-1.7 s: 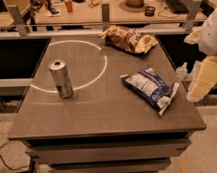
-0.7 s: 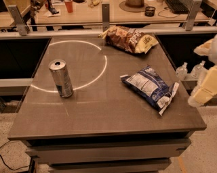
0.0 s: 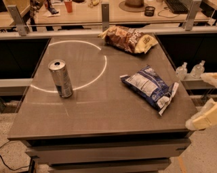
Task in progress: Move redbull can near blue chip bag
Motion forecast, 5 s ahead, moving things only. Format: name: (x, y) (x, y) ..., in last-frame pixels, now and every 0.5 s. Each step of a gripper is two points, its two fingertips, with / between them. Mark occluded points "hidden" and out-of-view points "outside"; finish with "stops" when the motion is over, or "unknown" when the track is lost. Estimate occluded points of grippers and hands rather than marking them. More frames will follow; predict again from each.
robot gripper: (188, 126)/(201, 76) (181, 142)/(197, 86) (173, 151)/(192, 89) (165, 155)/(186, 88) (141, 157)/(168, 88) (113, 155)/(146, 88) (89, 151)/(127, 88) (68, 144)/(115, 86) (53, 131)/(107, 81) (47, 120)/(104, 78) (47, 119)/(104, 78)

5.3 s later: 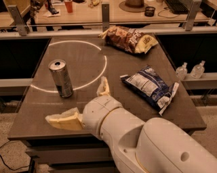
robot gripper: (46, 118)/(103, 77) (44, 116)/(102, 75) (40, 119)/(98, 77) (37, 121)/(95, 78) (39, 118)/(96, 77) (41, 118)/(96, 78) (42, 118)/(96, 78) (41, 118)/(95, 76) (40, 115)/(90, 69) (40, 112)/(85, 62) (40, 112)/(78, 60)

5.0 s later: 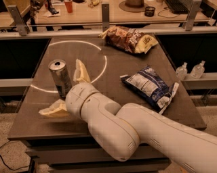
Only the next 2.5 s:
silver Red Bull can: (61, 79) (60, 79) (56, 79) (52, 79) stops
robot gripper: (40, 112)/(78, 60) (35, 109)/(68, 56) (28, 108)/(58, 53) (21, 104)/(50, 48) (20, 93)/(51, 33) (22, 85)/(53, 21)

